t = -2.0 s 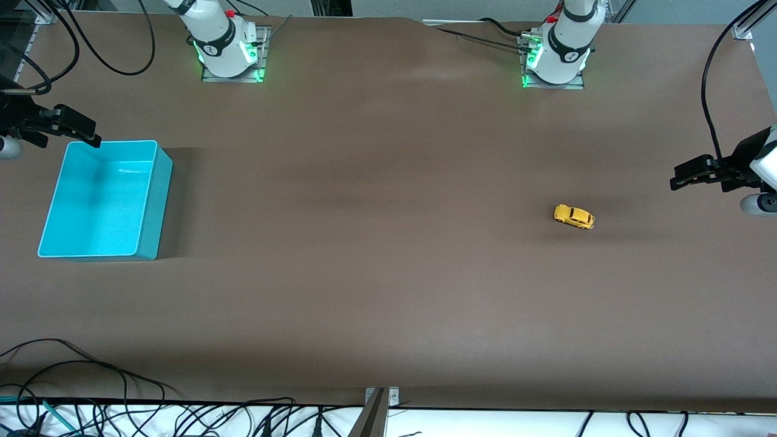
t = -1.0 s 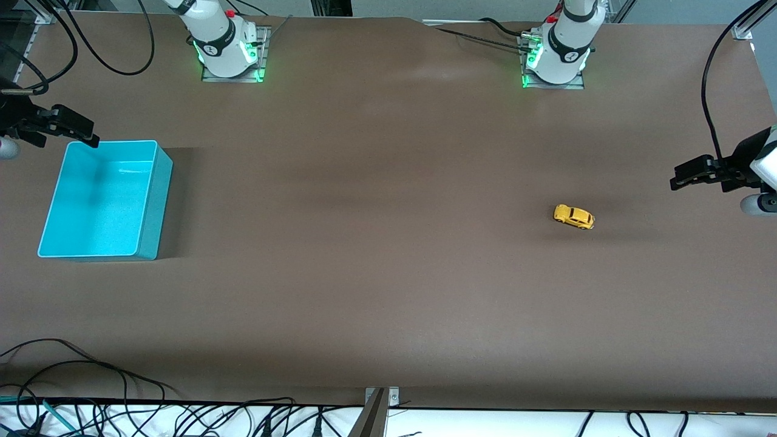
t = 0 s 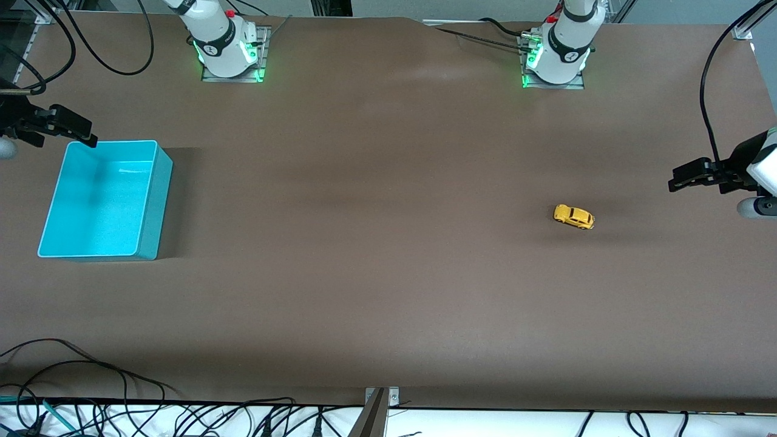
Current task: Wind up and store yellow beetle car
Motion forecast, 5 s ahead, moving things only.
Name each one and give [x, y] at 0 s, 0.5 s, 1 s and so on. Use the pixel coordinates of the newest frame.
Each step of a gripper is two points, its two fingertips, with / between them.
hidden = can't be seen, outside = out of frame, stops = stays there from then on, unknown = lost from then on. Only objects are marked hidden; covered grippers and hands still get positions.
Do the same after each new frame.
robot's left gripper: [672, 186]/[719, 188] [672, 186]/[719, 188] [672, 186]/[719, 188] [669, 187]/[716, 189] [660, 194]/[704, 188] [633, 221]/[664, 196] [611, 239]/[625, 207] [597, 242]/[602, 210] [582, 232]/[586, 201] [577, 228]/[580, 199] [572, 221]/[574, 208]

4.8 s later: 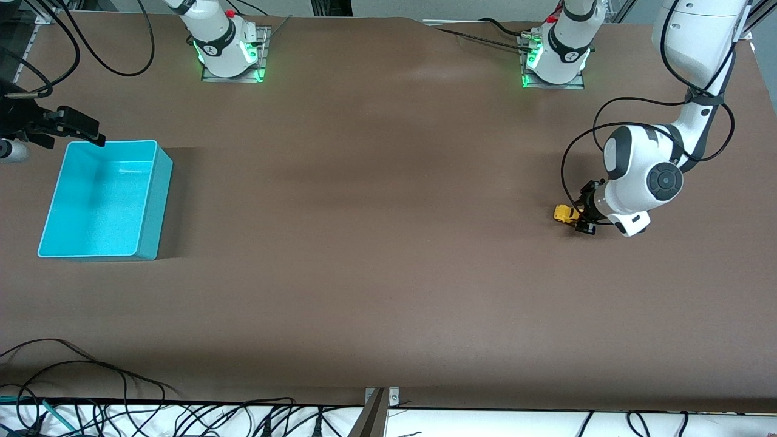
yellow beetle toy car: [574, 216] [572, 220] [538, 217] [530, 217] [554, 220] [577, 222] [597, 224] [616, 225] [624, 226] stops
robot's left gripper: [573, 224]/[576, 204] [572, 224]/[573, 211] [538, 221]/[537, 208] [526, 220]/[526, 207] [553, 223]/[552, 211] [578, 226]/[578, 213] [604, 228]/[603, 215] [620, 229]/[619, 217] [629, 230]/[628, 218] stops

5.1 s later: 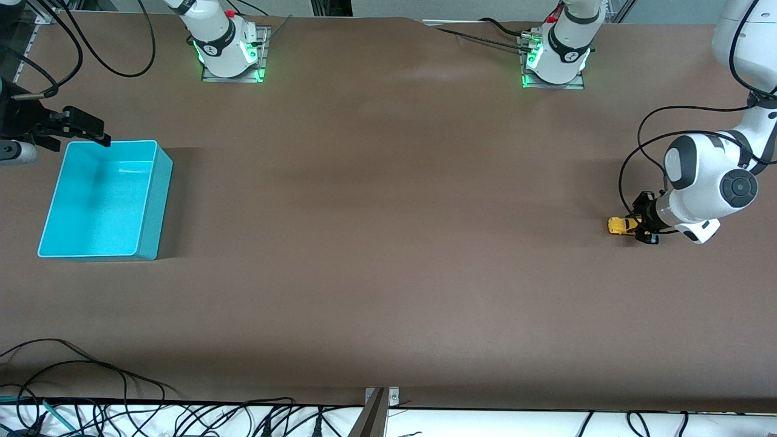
yellow beetle toy car: [628, 227] [601, 227] [507, 217] [340, 199] [191, 182] [196, 179] stops
robot's left gripper: [630, 231]/[629, 218] [642, 247]/[638, 219] [643, 250]/[639, 218] [658, 256]/[663, 222] [678, 256]/[695, 223] [685, 250]/[712, 224] [682, 236]/[720, 223] [678, 233]/[720, 224] stops
robot's right gripper: [63, 150]/[108, 145] [93, 157]/[139, 149] [110, 161]/[156, 150] [122, 171]/[165, 154] [142, 198]/[173, 170] [154, 207]/[170, 174] [184, 197]/[196, 165] [182, 187]/[189, 157] [191, 189]/[197, 161] [196, 191]/[201, 165] [195, 185]/[198, 172]

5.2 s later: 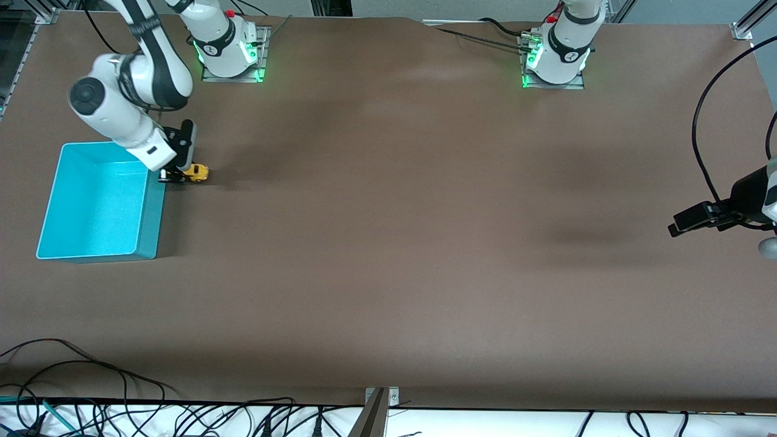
yellow beetle toy car: [189, 174] [160, 165] [125, 170] [106, 177] [116, 179] stops
robot's right gripper: [186, 180]/[189, 166] [161, 175]/[163, 158] [119, 181]/[118, 165] [107, 189]/[105, 174] [121, 188]/[120, 174] [123, 191]/[120, 164] [127, 195]/[128, 164] [110, 197]/[118, 162] [87, 178]/[118, 150] [102, 139]/[144, 128] [85, 117]/[131, 114]

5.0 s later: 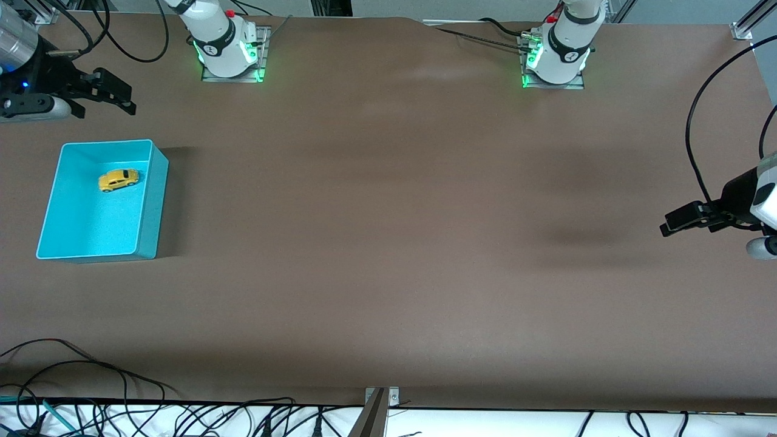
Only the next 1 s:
robot's right gripper: [85, 117]/[131, 114] [67, 115]/[116, 114] [65, 116]/[115, 115]

